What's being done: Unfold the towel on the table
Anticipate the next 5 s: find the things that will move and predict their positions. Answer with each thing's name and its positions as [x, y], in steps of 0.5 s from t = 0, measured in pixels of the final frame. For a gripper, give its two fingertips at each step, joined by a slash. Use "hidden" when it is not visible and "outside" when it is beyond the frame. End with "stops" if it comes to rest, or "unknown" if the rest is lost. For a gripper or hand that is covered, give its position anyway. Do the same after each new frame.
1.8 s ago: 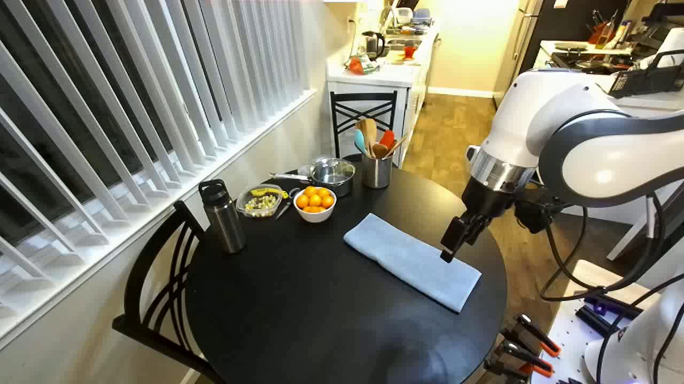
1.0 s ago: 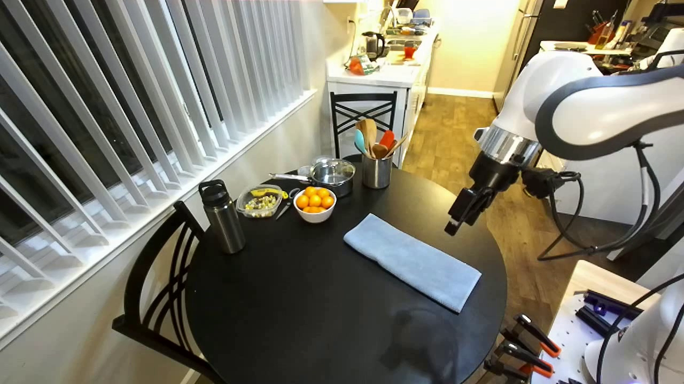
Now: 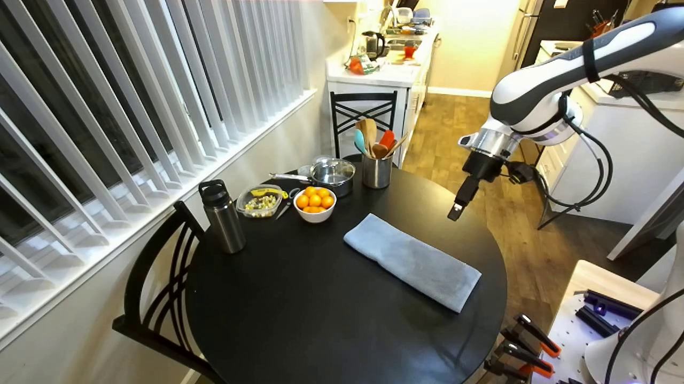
gripper: [455, 218]/[452, 220] [457, 214]/[452, 214] [438, 230]/[436, 233] [428, 232]/[424, 236] [423, 235]/[419, 239] [419, 238]/[415, 242] [416, 239]/[412, 243] stops

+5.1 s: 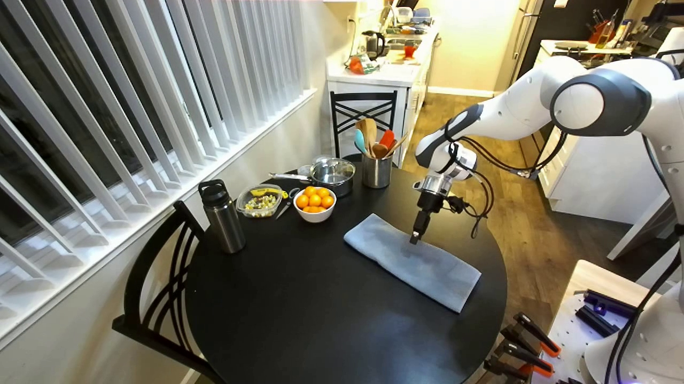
light blue towel: [415, 261] [415, 261] [411, 258] [410, 258] [406, 262] [405, 264] [404, 265] [404, 268] [402, 268] [394, 270] [386, 278]
gripper: [416, 244]/[414, 243] [415, 244]/[415, 244] [408, 232]/[407, 232] [394, 244]/[394, 244] [383, 258]/[382, 258] [368, 261]/[368, 261] [380, 275]/[379, 275] [376, 283]/[376, 283] [375, 286]/[374, 287] [375, 287]/[374, 288] [371, 318]/[369, 320]

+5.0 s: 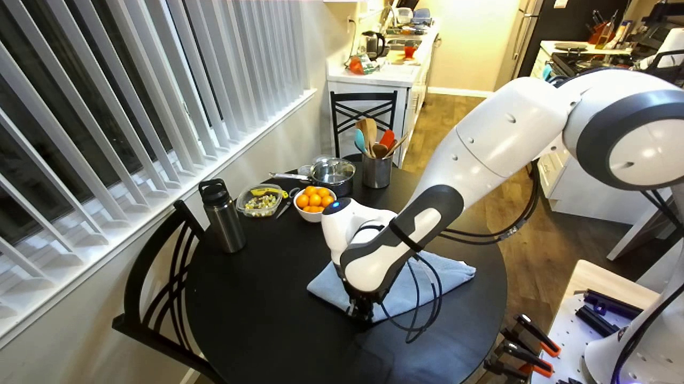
gripper: [371, 318]/[369, 320] [366, 328]/[356, 344] [365, 304]/[350, 333] [362, 283]/[357, 312] [374, 256]/[381, 281] [385, 240]/[401, 258] [386, 257]/[404, 273] [388, 257]/[405, 274] [387, 257]/[405, 274] [378, 259]/[396, 275] [374, 262]/[392, 276]

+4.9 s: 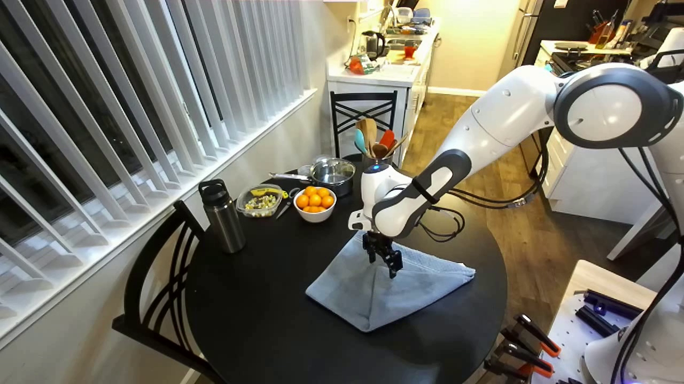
light blue towel: [382, 281] [382, 281] [382, 281] [382, 281] [382, 281] [383, 281] [385, 283] [387, 285] [389, 287] [392, 290] [394, 293]
gripper: [374, 261]/[392, 275] [375, 265]/[391, 276] [380, 270]/[387, 275] [382, 271]/[383, 271] [390, 271]/[391, 271] [405, 285]/[406, 286] [412, 303]/[413, 303] [416, 311]/[417, 311] [428, 330]/[429, 331] [434, 338]/[435, 338] [445, 342]/[450, 344]

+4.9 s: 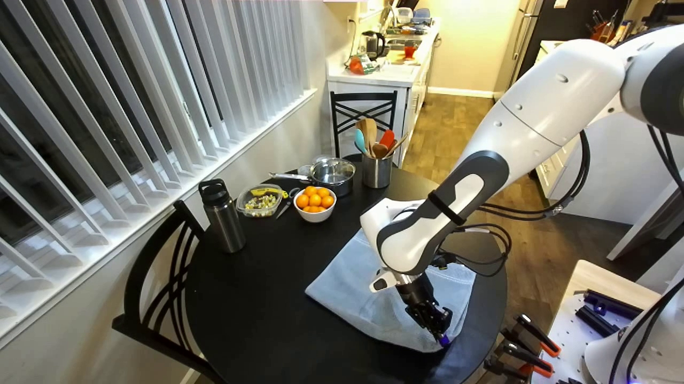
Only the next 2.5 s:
gripper: [444, 342]/[445, 342] [442, 339]/[457, 344] [420, 312]/[445, 326] [404, 284]/[423, 303] [396, 268]/[410, 290] [394, 265]/[408, 288]

